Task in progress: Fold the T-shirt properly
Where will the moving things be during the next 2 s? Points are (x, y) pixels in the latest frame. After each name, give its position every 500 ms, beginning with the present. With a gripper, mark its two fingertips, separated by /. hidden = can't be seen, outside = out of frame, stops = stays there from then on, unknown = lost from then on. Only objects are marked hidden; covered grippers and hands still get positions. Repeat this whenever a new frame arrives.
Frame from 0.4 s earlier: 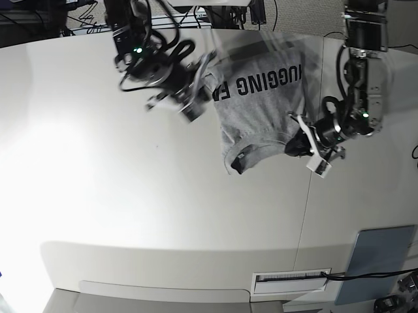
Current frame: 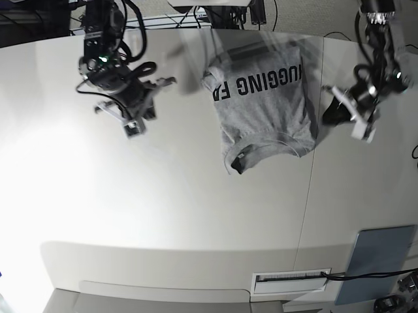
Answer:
robot's left gripper: (323, 131)/(323, 131) (371, 51)/(371, 51) outside outside (258, 6)/(254, 6)
robot's right gripper: (159, 111)/(159, 112) (95, 45)/(94, 45) outside outside (120, 5)/(120, 5)

